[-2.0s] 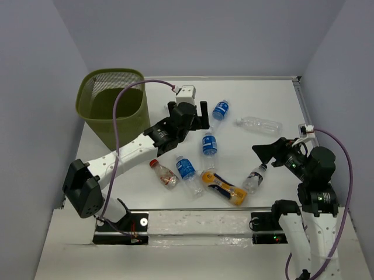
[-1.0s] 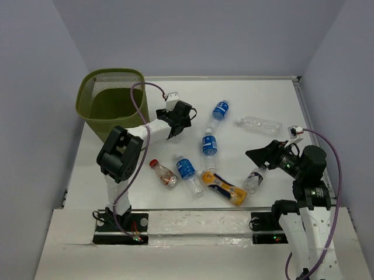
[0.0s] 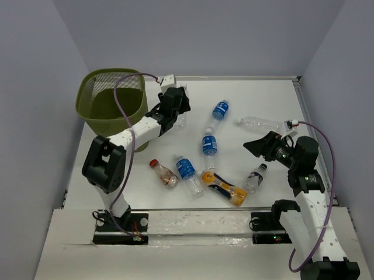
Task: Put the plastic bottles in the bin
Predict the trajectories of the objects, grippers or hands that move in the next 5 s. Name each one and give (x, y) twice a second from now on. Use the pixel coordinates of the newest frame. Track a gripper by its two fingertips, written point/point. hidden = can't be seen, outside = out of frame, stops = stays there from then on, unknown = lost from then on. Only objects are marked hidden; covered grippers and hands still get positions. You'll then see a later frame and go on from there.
clear bottle with white cap: (182, 107) (140, 57) (106, 68) (122, 106) (126, 119) stops
blue-label bottle: (218, 115) (218, 115) (218, 115) (218, 115) (218, 114) (218, 107) (182, 62) (130, 58) (115, 107) (114, 111) (115, 111)
robot's left gripper: (175, 105)/(187, 102) (132, 57)/(147, 52) (97, 72)/(110, 63) (95, 84)/(113, 71) (125, 93)/(144, 97) (145, 124)/(162, 129) (138, 151)/(154, 145) (144, 178)/(160, 169) (147, 180)/(162, 169) (148, 177)/(162, 166) (151, 171)/(160, 165)
robot's right gripper: (243, 144)/(251, 146) (236, 144)/(244, 145) (220, 134)/(232, 135) (212, 109)/(228, 112) (214, 108)/(231, 112) (214, 110)/(225, 114) (169, 58)/(184, 57) (117, 62)/(130, 55) (102, 97)/(117, 83) (154, 120)/(166, 108) (179, 160)/(194, 150)

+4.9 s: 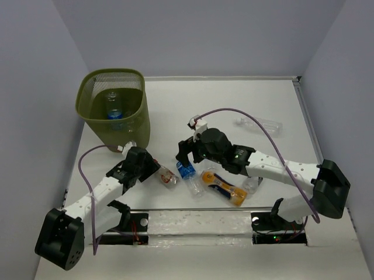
small bottle with red cap: (164, 174) (161, 174) (143, 140) (123, 96) (124, 106) hidden hidden hidden hidden hidden hidden
blue-label bottle: (189, 175) (189, 175) (188, 175) (183, 167) (177, 147) (144, 93) (119, 96) (110, 109) (108, 115) stops
blue-label bottle: (209, 149) (209, 149) (209, 149) (209, 149) (209, 149) (209, 149) (209, 149) (209, 149) (209, 149) (209, 149) (200, 151)
robot's left gripper: (150, 172)/(159, 166) (153, 168)/(159, 163) (135, 137)/(141, 133) (105, 85)/(113, 79) (87, 85)/(107, 69) (78, 99)/(97, 84) (111, 141)/(129, 132) (139, 134)/(155, 130) (187, 140)/(205, 139) (199, 143)/(217, 143) (192, 141)/(206, 140)
robot's right gripper: (176, 156)/(192, 146) (181, 167)/(197, 158) (176, 168)/(189, 161) (172, 161)/(182, 155) (165, 138)/(176, 132) (128, 74)/(142, 66) (101, 83)/(119, 71) (181, 95)/(196, 87) (221, 167)/(237, 165) (222, 178)/(238, 176) (217, 181)/(233, 177)

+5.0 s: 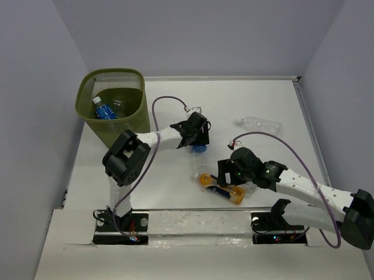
blue-label bottle: (200, 151) (186, 127) (125, 92) hidden (127, 117) stops
orange bottle: (221, 188) (221, 188) (215, 177) (198, 141) (152, 92) (127, 95) (125, 109) stops
robot's left gripper: (194, 141)/(207, 141) (178, 113)/(193, 111) (98, 76)/(115, 66) (94, 76)/(112, 64) (63, 82)/(84, 64) (76, 90)/(99, 81) (104, 84)/(124, 85) (214, 124)/(232, 131) (239, 168)/(255, 180) (247, 173)/(257, 181) (220, 170)/(230, 177)
robot's right gripper: (217, 181)/(234, 177) (206, 184)/(220, 175) (199, 177)/(205, 173) (186, 135)/(192, 129) (139, 81)/(147, 75) (107, 75)/(118, 67) (137, 86)/(143, 82) (263, 110)/(273, 114) (270, 117)/(288, 124) (262, 117)/(281, 121) (251, 99)/(272, 98)

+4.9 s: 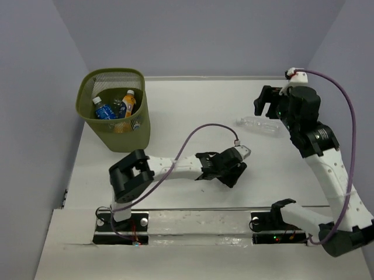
small bottle with black cap: hidden (183, 136) (173, 132) (160, 111) (134, 86) (99, 75) (110, 95) hidden (115, 106) stops
clear bottle with blue-topped cap: (260, 125) (260, 125) (260, 125) (259, 126) (239, 123) (204, 114) (157, 101) (123, 91) (119, 94) (130, 104) (131, 103)
robot's left gripper: (226, 175)/(235, 182) (187, 140)/(199, 145) (168, 135)/(181, 139) (160, 119)/(175, 122) (132, 75)/(147, 71) (95, 81)/(107, 73) (95, 90)/(113, 76) (78, 84)/(98, 74) (88, 84)/(109, 76) (95, 83)/(116, 75) (116, 103)/(136, 106)
robot's right gripper: (255, 101)/(276, 101) (247, 121)/(264, 110) (244, 124)/(257, 112) (247, 130)/(256, 122) (234, 121)/(244, 116) (192, 113)/(201, 104) (145, 106)/(151, 93) (106, 74)/(114, 64) (108, 83)/(123, 77) (125, 74)/(144, 67) (221, 130)/(236, 120)

